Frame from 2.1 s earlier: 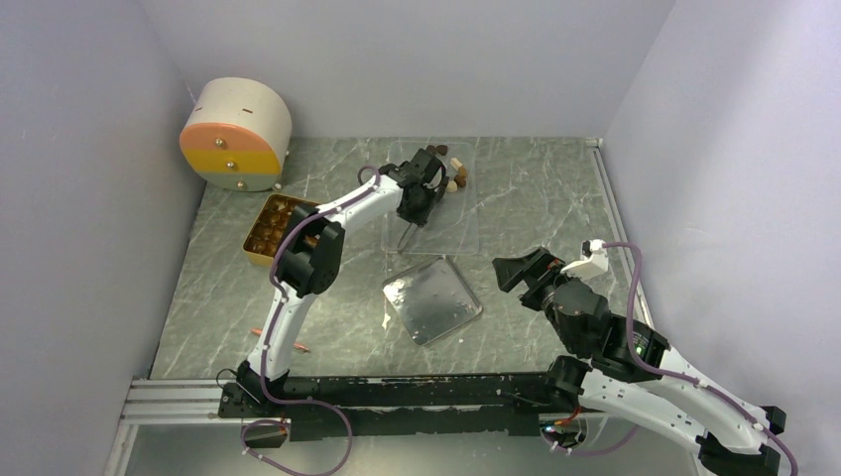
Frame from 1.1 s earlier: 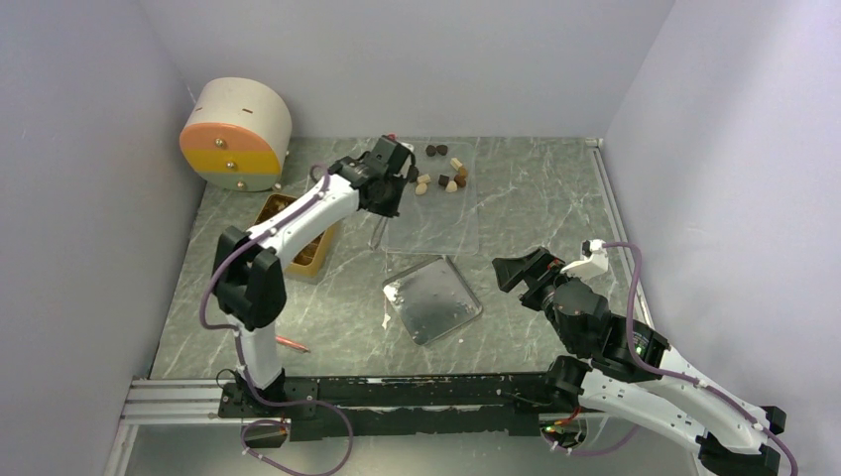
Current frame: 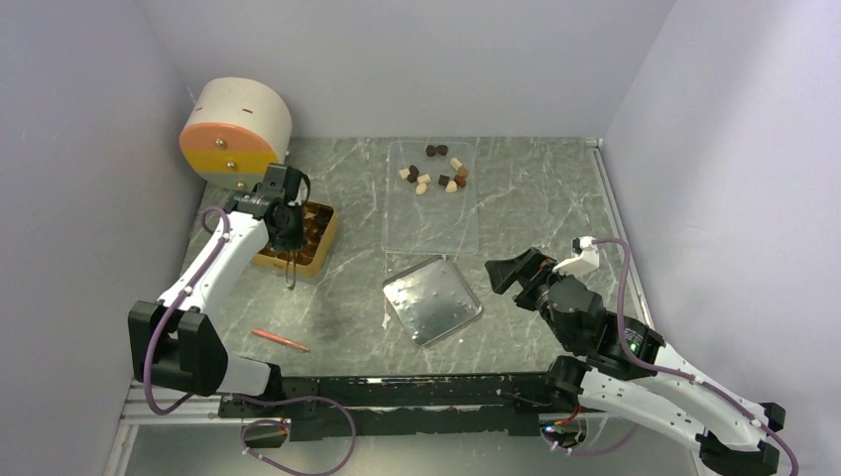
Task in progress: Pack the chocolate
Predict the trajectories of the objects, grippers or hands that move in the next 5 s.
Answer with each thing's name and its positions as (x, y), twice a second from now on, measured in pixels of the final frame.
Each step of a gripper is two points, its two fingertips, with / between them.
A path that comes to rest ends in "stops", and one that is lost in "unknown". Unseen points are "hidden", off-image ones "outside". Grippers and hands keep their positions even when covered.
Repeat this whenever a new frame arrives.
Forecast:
black-tipped metal tongs: (292, 250) (293, 254) (295, 255) (296, 256) (294, 253) (313, 224) (337, 226) (363, 233) (369, 238) (375, 237) (374, 234)
robot's left gripper: (293, 249)/(295, 249) (294, 255)/(297, 254) (294, 258)/(299, 257) (292, 259)/(302, 258) (291, 256)/(303, 255) (307, 229)/(317, 228) (336, 226)/(345, 227) (359, 240)/(368, 243) (364, 243)/(371, 245) (364, 234)/(370, 237) (363, 231)/(370, 234)
robot's right gripper: (489, 262)/(519, 274) (489, 260)/(519, 272) (490, 260)/(520, 272) (490, 260)/(520, 272) (485, 260)/(515, 271) (460, 255)/(491, 265) (427, 246)/(428, 246) (391, 218)/(391, 218) (374, 207)/(375, 207) (387, 221)/(388, 221) (398, 216)/(424, 211)

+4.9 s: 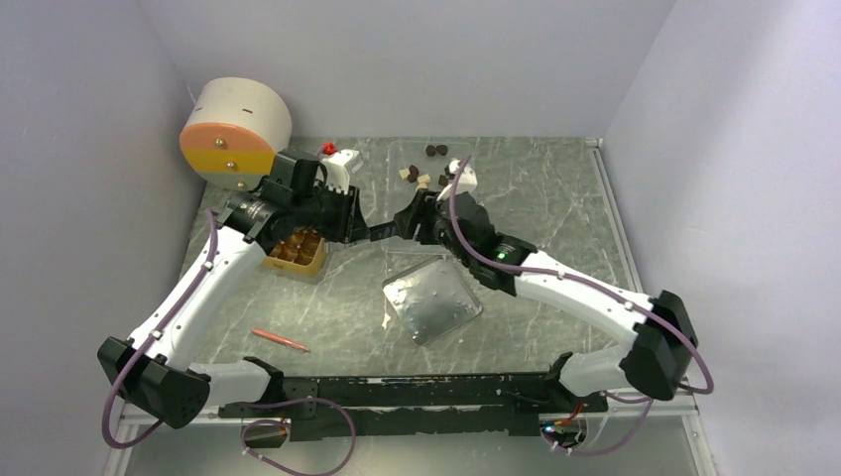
robot's left gripper: (363, 231)/(370, 234) (366, 235)/(372, 238) (362, 223)/(369, 226) (379, 221)/(386, 224) (381, 234)/(387, 237) (381, 239)/(388, 243) (377, 241)/(388, 247) (375, 246)/(386, 251) (381, 251)/(388, 254) (381, 250)/(386, 252) (374, 225)/(380, 227)
robot's right gripper: (396, 216)/(417, 216) (388, 275)/(406, 234) (398, 253)/(425, 218) (392, 257)/(412, 218) (384, 254)/(392, 223) (381, 244)/(383, 234) (381, 246)/(383, 236) (382, 247)/(384, 237) (384, 250)/(385, 239) (387, 256)/(394, 226) (415, 274)/(441, 237)

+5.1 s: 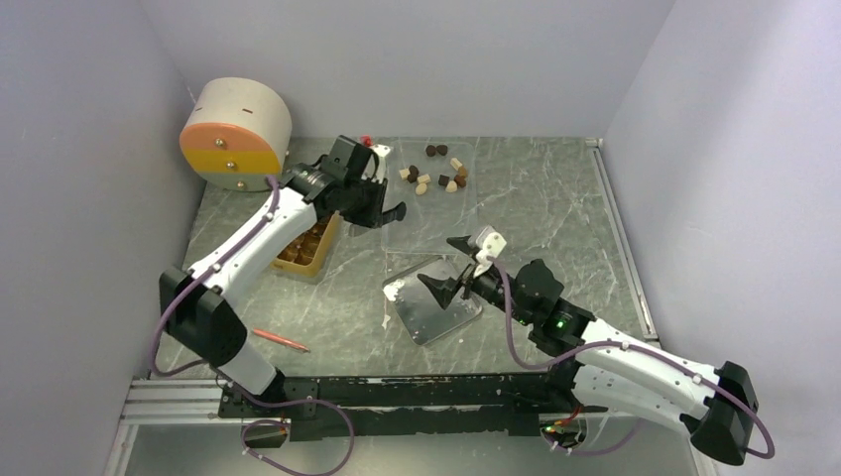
black-tipped metal tongs: (378, 220) (393, 212) (408, 204) (415, 198) (412, 197) (409, 197) (405, 203) stops
robot's left gripper: (375, 222)/(381, 224) (400, 208)/(408, 211) (400, 205)/(411, 209) (405, 203)/(417, 208) (400, 201)/(411, 205) (403, 202)/(413, 205) (401, 202)/(409, 205) (397, 212)/(404, 213) (391, 206)/(400, 208) (395, 212)/(406, 215) (398, 209)/(406, 211)
robot's right gripper: (419, 273)/(447, 239) (437, 268)/(469, 240) (445, 267)/(477, 240) (445, 269)/(477, 241) (447, 268)/(479, 240) (451, 267)/(484, 239) (455, 268)/(488, 242) (456, 267)/(489, 242) stops

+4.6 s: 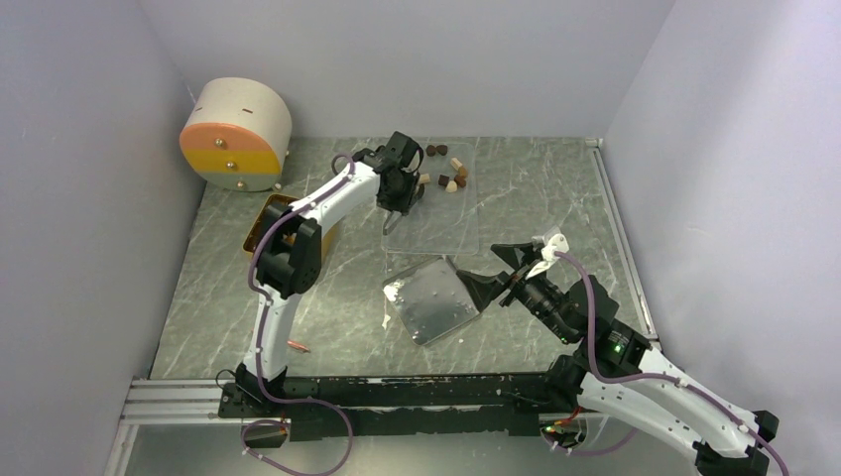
black-tipped metal tongs: (403, 209) (401, 207) (398, 205) (397, 201) (395, 197) (394, 192) (395, 190) (398, 189) (401, 188) (401, 192) (398, 181)
robot's left gripper: (396, 211)/(406, 214) (398, 210)/(405, 211) (395, 208)/(402, 209) (387, 205)/(397, 207) (390, 202)/(400, 205) (386, 192)/(396, 195) (387, 191)/(396, 194) (390, 195)/(400, 198) stops

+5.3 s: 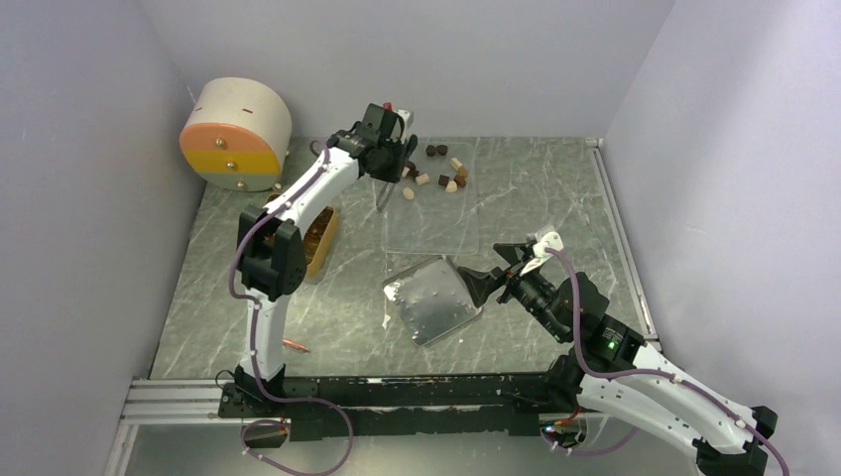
black-tipped metal tongs: (396, 174) (383, 183) (390, 190) (401, 202) (408, 204) (415, 209) (414, 205) (410, 198) (409, 204) (409, 213) (413, 211)
robot's left gripper: (394, 178)/(399, 180) (380, 188)/(386, 190) (388, 196)/(397, 198) (393, 208)/(402, 211) (398, 203)/(407, 206) (406, 214)/(415, 218) (408, 212)/(417, 216) (402, 205)/(411, 209) (396, 204)/(406, 208) (405, 217)/(414, 222) (406, 207)/(413, 210)
robot's right gripper: (459, 266)/(493, 245) (458, 266)/(492, 244) (458, 266)/(492, 244) (458, 266)/(492, 244) (457, 266)/(491, 244) (455, 266)/(489, 244) (456, 266)/(490, 243) (456, 235)/(494, 231) (431, 201)/(440, 203) (420, 183)/(426, 185) (424, 201)/(431, 203)

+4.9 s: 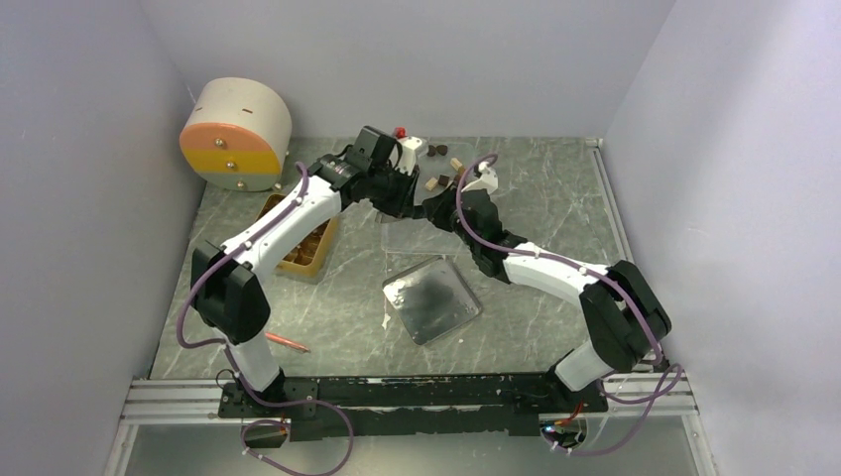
black-tipped metal tongs: (413, 213) (417, 199) (410, 191) (413, 191) (417, 191) (418, 191) (408, 190) (379, 189) (337, 192) (285, 199) (276, 213)
robot's left gripper: (406, 210)/(413, 213) (409, 199)/(416, 202) (405, 187)/(414, 192) (409, 188)/(419, 192) (414, 190)/(423, 194) (414, 192)/(421, 195) (407, 188)/(413, 190) (375, 191)/(382, 193) (331, 192)/(338, 193) (281, 208)/(289, 207) (276, 218)/(283, 217)
robot's right gripper: (423, 202)/(428, 204) (428, 202)/(455, 203) (441, 204)/(475, 202) (453, 208)/(488, 207) (456, 208)/(490, 207) (458, 210)/(492, 209) (459, 212)/(493, 212) (462, 214)/(496, 214) (462, 219)/(495, 217) stops

